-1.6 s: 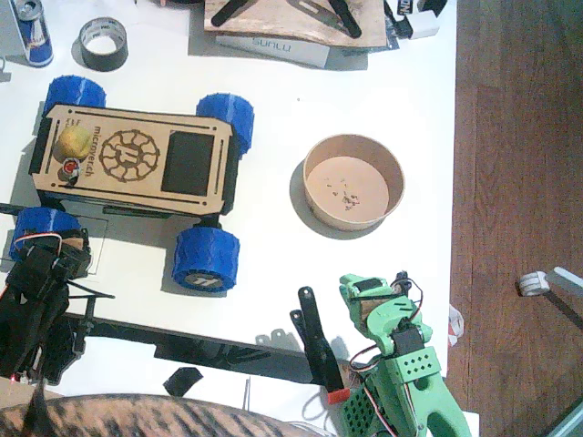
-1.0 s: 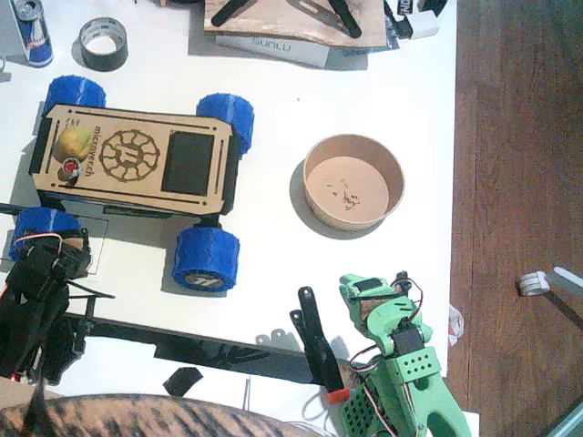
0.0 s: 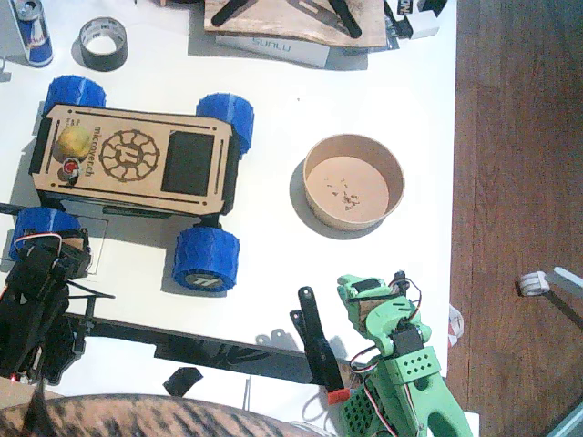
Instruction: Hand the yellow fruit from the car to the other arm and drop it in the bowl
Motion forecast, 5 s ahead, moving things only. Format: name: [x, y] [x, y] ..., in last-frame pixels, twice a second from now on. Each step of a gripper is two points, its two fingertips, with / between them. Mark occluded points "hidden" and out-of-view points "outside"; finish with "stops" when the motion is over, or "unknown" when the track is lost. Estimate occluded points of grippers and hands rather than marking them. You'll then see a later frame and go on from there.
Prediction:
left gripper: [78, 264]/[77, 259] [78, 264]/[77, 259] [81, 246]/[80, 240] [89, 202]/[87, 195] [71, 157]/[69, 150] [53, 134]/[51, 120] [49, 133]/[44, 91] [57, 134]/[53, 94] [65, 136]/[61, 97] [58, 136]/[52, 96] [58, 139]/[54, 99]

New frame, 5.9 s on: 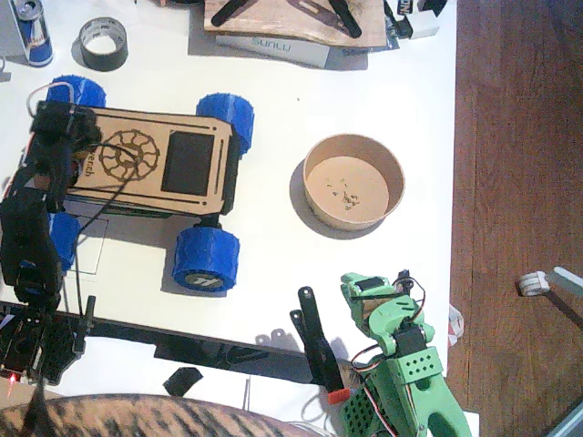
left gripper: [73, 149]/[75, 109] [78, 154]/[83, 112] [82, 157]/[87, 117] [80, 155]/[87, 115] [76, 154]/[86, 111] [76, 154]/[86, 112] [78, 155]/[86, 118] [80, 157]/[86, 124] [78, 156]/[81, 127] [72, 155]/[76, 126] [77, 147]/[81, 118]

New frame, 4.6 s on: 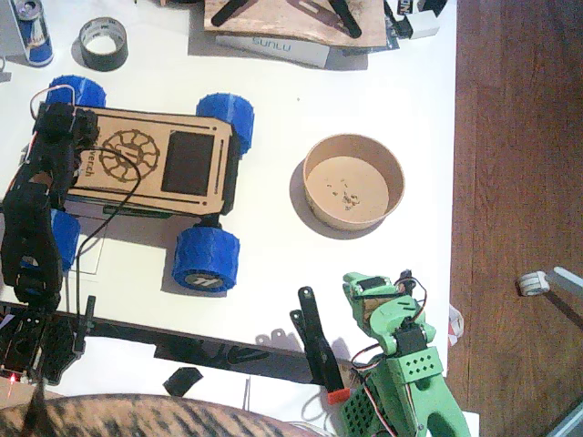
yellow fruit: hidden hidden [131, 129] [176, 211] [205, 284] [228, 314] [233, 312] [233, 311] [233, 304] [234, 299] [235, 294]
left gripper: [71, 155]/[75, 126] [78, 146]/[82, 117] [128, 144]/[128, 114] [172, 227]/[175, 193] [207, 299]/[204, 264] [232, 325]/[229, 294] [236, 323]/[233, 292] [236, 322]/[233, 291] [237, 316]/[233, 284] [238, 311]/[234, 279] [240, 306]/[235, 275]
right gripper: [344, 277]/[343, 286] [344, 277]/[343, 286] [345, 270]/[345, 279] [338, 257]/[343, 273] [314, 249]/[320, 267] [281, 258]/[278, 265] [266, 292]/[264, 292] [246, 325]/[259, 307] [226, 327]/[250, 306] [216, 323]/[244, 301] [209, 318]/[240, 295]

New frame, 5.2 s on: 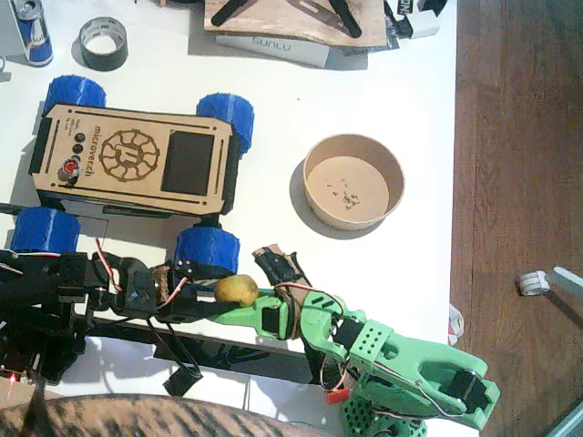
yellow fruit: [236, 292] [237, 288] [237, 283] [238, 281] [238, 283] [231, 282] [227, 280] [227, 280] [228, 278] [229, 278] [236, 267]
left gripper: [240, 304]/[235, 273] [241, 300]/[235, 269] [242, 296]/[235, 265] [242, 294]/[235, 263] [242, 296]/[235, 265] [235, 295]/[228, 263] [230, 294]/[224, 261] [230, 294]/[224, 261] [229, 294]/[208, 235] [228, 294]/[201, 225] [224, 304]/[202, 233]
right gripper: [206, 316]/[239, 292] [206, 313]/[239, 288] [206, 311]/[239, 284] [206, 310]/[239, 283] [205, 313]/[237, 286] [208, 307]/[232, 286] [210, 302]/[230, 285] [210, 302]/[230, 285] [214, 301]/[230, 284] [215, 300]/[230, 283] [218, 286]/[236, 272]

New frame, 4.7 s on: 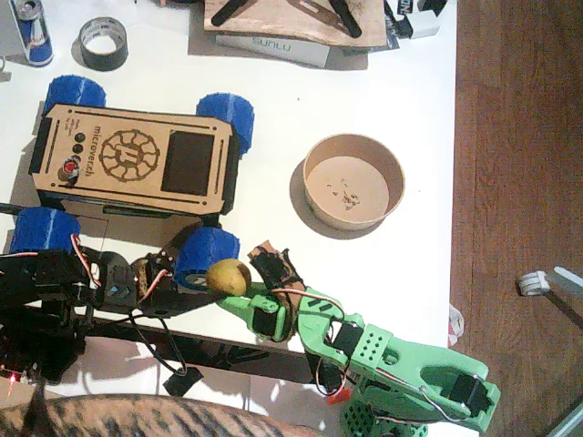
yellow fruit: [229, 278] [240, 260] [250, 247] [270, 218] [304, 175] [328, 168] [360, 156] [369, 157] [367, 166] [362, 180] [361, 161]
left gripper: [228, 294]/[201, 225] [221, 310]/[203, 238] [207, 305]/[190, 237] [144, 277]/[127, 234] [102, 246]/[97, 217] [60, 248]/[60, 228] [58, 246]/[58, 228] [59, 248]/[59, 230] [62, 258]/[62, 241] stops
right gripper: [215, 300]/[230, 283] [220, 276]/[240, 264] [229, 261]/[250, 251] [248, 225]/[270, 222] [281, 177]/[303, 181] [305, 169]/[326, 174] [340, 152]/[358, 165] [351, 149]/[367, 169] [349, 149]/[365, 175] [340, 135]/[357, 183] [339, 150]/[345, 180]

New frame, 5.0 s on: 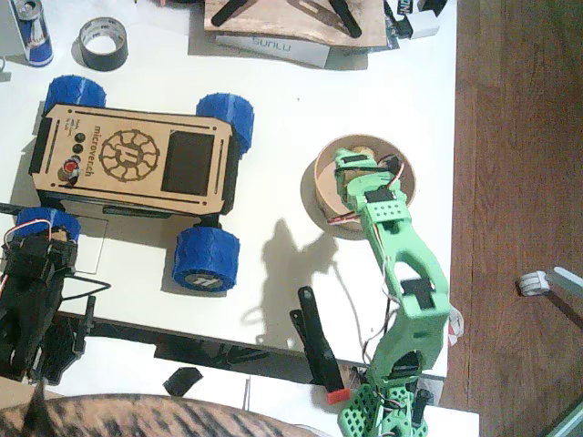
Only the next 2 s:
yellow fruit: [361, 161] [371, 171] [367, 167] stops
right gripper: [339, 150]/[345, 180] [330, 173]/[329, 184] [353, 212]/[349, 222] [363, 249]/[359, 259] [364, 271]/[361, 280]

